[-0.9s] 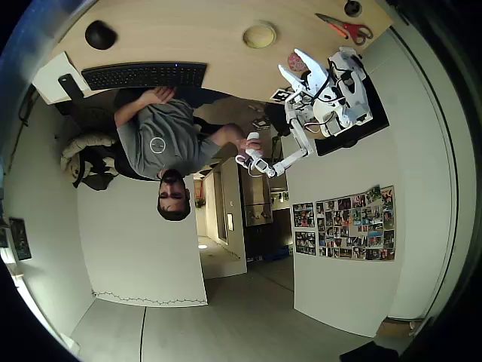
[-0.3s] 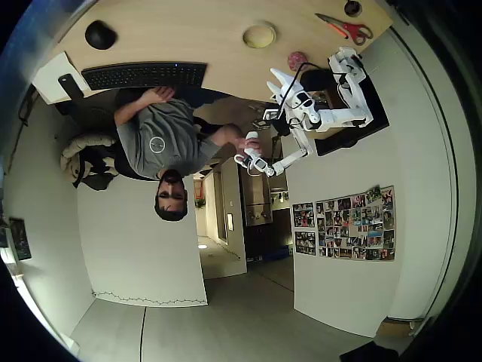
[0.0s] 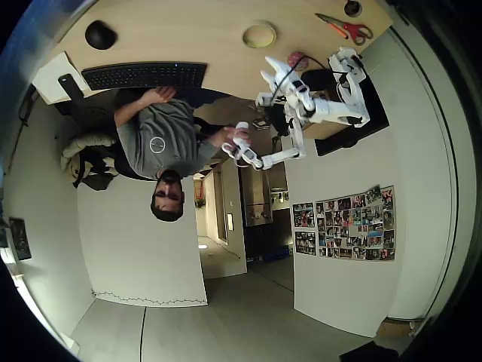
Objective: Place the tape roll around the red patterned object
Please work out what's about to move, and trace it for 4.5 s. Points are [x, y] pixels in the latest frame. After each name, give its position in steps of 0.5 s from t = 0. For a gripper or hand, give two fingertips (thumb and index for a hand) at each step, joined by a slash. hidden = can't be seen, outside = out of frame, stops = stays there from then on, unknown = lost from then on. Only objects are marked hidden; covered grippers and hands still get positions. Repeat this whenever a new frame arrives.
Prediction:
masking tape roll: [259, 35] [259, 35] [260, 38] [266, 59] [279, 75] [292, 72] [294, 68] [297, 63] [300, 59] [300, 58]
white robot gripper: [261, 71]/[266, 57] [252, 60]/[258, 47] [254, 53]/[256, 47] [262, 74]/[264, 68] [276, 88]/[278, 83] [290, 84]/[291, 80] [292, 82]/[294, 77] [293, 84]/[295, 77] [295, 88]/[298, 79] [296, 92]/[300, 81]
hand on the right: [227, 146]/[248, 141] [221, 143]/[241, 141] [225, 140]/[240, 139] [240, 153]/[255, 152] [253, 155]/[269, 153] [259, 146]/[276, 144] [261, 143]/[279, 142] [261, 143]/[281, 141] [262, 149]/[284, 146] [265, 158]/[288, 155]

